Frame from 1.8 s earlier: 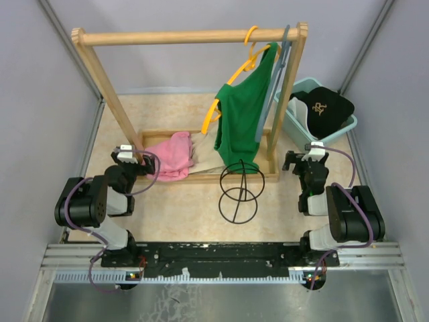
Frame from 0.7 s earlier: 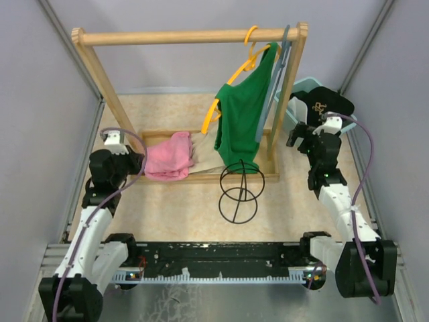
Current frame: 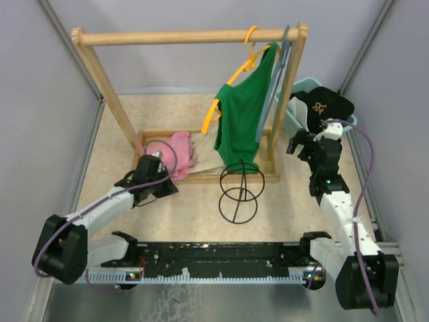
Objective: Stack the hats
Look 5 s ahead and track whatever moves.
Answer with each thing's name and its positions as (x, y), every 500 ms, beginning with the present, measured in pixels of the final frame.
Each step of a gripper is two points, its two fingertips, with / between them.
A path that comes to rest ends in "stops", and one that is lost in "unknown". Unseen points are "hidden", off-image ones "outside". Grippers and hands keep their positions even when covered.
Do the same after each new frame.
wooden clothes rack: (196, 111) (202, 101) (206, 93) (206, 91) (198, 84) (184, 72) (176, 62) (174, 59) stops
green tank top on hanger: (243, 114) (246, 106) (248, 100) (247, 99) (238, 92) (221, 77) (215, 63) (214, 59) stops
pink cloth: (170, 158) (173, 146) (176, 136) (177, 133) (171, 125) (158, 113) (152, 108) (151, 107) stops
robot's left gripper: (178, 190)/(178, 190) (196, 176)/(196, 176) (200, 165)/(200, 165) (189, 160)/(189, 160) (188, 155)/(188, 155) (192, 142)/(192, 142) (201, 129)/(201, 129) (178, 125)/(178, 125) (166, 124)/(166, 124) (159, 115)/(162, 112) (180, 122)/(191, 122)
robot's right gripper: (292, 138)/(315, 144) (287, 148)/(309, 155) (275, 180)/(290, 185) (280, 172)/(282, 173) (275, 156)/(276, 157) (249, 128)/(250, 128) (252, 135)/(253, 135) (254, 136)/(255, 137) (263, 131)/(265, 132) (270, 115)/(286, 120) (271, 123)/(281, 128)

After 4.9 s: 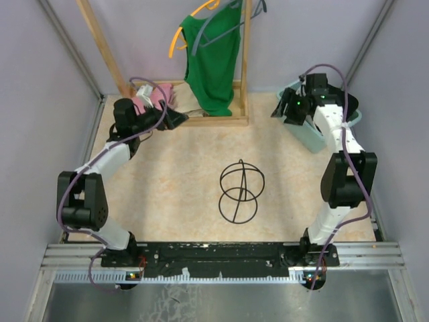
black wire hat stand: (241, 192) (241, 192) (241, 192) (240, 192) (237, 192) (234, 173) (231, 158) (234, 154) stops
robot's left gripper: (177, 116)/(188, 116) (198, 170)/(206, 167) (208, 184)/(212, 182) (211, 185)/(215, 183) (199, 177)/(203, 174) (189, 163)/(194, 160) (189, 153)/(194, 149) (185, 142)/(190, 137) (179, 126)/(185, 122) (172, 105)/(176, 104) (168, 109)/(172, 106)
robot's right gripper: (272, 116)/(284, 121) (256, 178)/(261, 180) (245, 192)/(249, 193) (238, 194)/(241, 195) (235, 193)/(238, 194) (233, 173)/(235, 174) (231, 159)/(234, 161) (242, 149)/(246, 152) (261, 122)/(268, 126) (304, 88)/(319, 94) (332, 99)/(348, 108)

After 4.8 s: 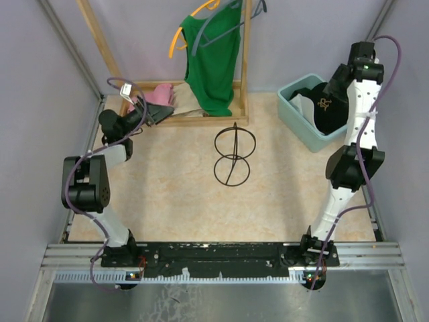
black cap with gold logo: (330, 107) (330, 107) (330, 107) (330, 107) (327, 94) (323, 76) (305, 50) (252, 89) (236, 113) (236, 136) (238, 146)
robot's left gripper: (173, 111)/(173, 108) (163, 113)/(172, 108) (164, 123)/(174, 119) (166, 128)/(175, 124) (164, 123)/(174, 118) (165, 125)/(174, 119) (164, 127)/(173, 120) (164, 121)/(173, 113) (167, 123)/(176, 115) (175, 125)/(184, 117) (188, 131)/(196, 126)
robot's right gripper: (329, 97)/(345, 105) (329, 106)/(345, 115) (342, 108)/(358, 118) (339, 110)/(347, 116) (328, 103)/(328, 104) (336, 77)/(337, 78) (318, 56)/(318, 56) (269, 99)/(269, 99) (259, 116)/(259, 117) (260, 143)/(260, 143) (266, 152)/(266, 154)

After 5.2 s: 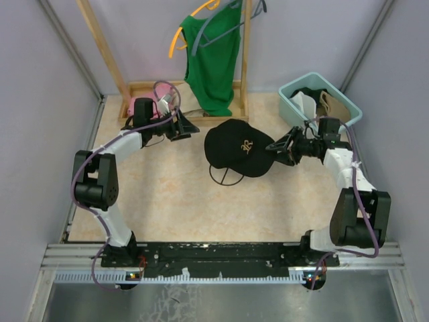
black cap with gold logo: (239, 148) (234, 147) (229, 147) stops
white NY cap: (306, 109) (306, 109) (306, 109) (306, 109) (307, 110) (312, 105) (317, 94) (313, 99) (306, 114) stops
robot's right gripper: (267, 148)/(270, 156) (279, 135)/(290, 145) (302, 105)/(317, 113) (310, 111)/(319, 115) (311, 126)/(318, 129) (315, 124)/(317, 125) (319, 104)/(321, 105) (318, 101)/(322, 103) (312, 127)/(321, 129) (314, 125)/(324, 128) (308, 122)/(315, 125)

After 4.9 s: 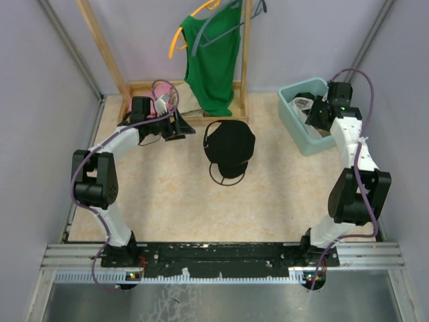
white NY cap: (306, 117) (307, 112) (312, 72) (290, 53) (275, 51) (265, 53) (256, 64) (251, 68) (247, 65) (245, 63) (243, 68)
robot's left gripper: (185, 136)/(195, 131) (184, 128)/(193, 123) (187, 90)/(192, 82) (229, 92)/(229, 82) (232, 81)/(233, 73) (239, 71)/(238, 63) (244, 67)/(243, 64) (238, 65)/(238, 65) (236, 60)/(236, 60) (235, 58)/(235, 58) (233, 65)/(233, 65)
robot's right gripper: (308, 122)/(316, 125) (306, 116)/(307, 116) (319, 75)/(319, 76) (306, 56)/(306, 57) (299, 61)/(299, 62) (293, 65)/(293, 65) (284, 79)/(283, 79) (278, 79)/(274, 84) (271, 82)/(267, 88) (268, 85)/(265, 89) (269, 89)/(268, 92)

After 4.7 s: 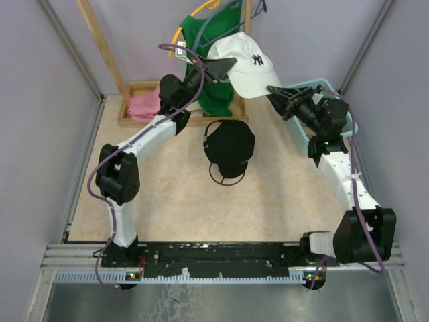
white NY cap: (245, 64) (242, 71) (246, 71) (261, 68) (260, 71) (258, 78) (258, 79) (245, 90) (230, 100) (225, 121) (225, 137)
robot's left gripper: (235, 59)/(235, 59) (233, 69)/(233, 69) (234, 73)/(234, 73) (203, 91)/(207, 88) (202, 127)/(207, 123) (207, 123)/(212, 121) (213, 128)/(214, 128) (206, 146)/(206, 146) (202, 145)/(202, 145) (199, 139)/(199, 139) (199, 144)/(199, 144)
robot's right gripper: (267, 87)/(265, 90) (274, 90)/(273, 92) (277, 87)/(277, 88) (296, 79)/(296, 79) (294, 81)/(294, 81) (292, 88)/(292, 88) (292, 88)/(291, 89) (280, 95)/(280, 95) (262, 105)/(262, 105) (257, 123)/(257, 123) (258, 145)/(257, 145)

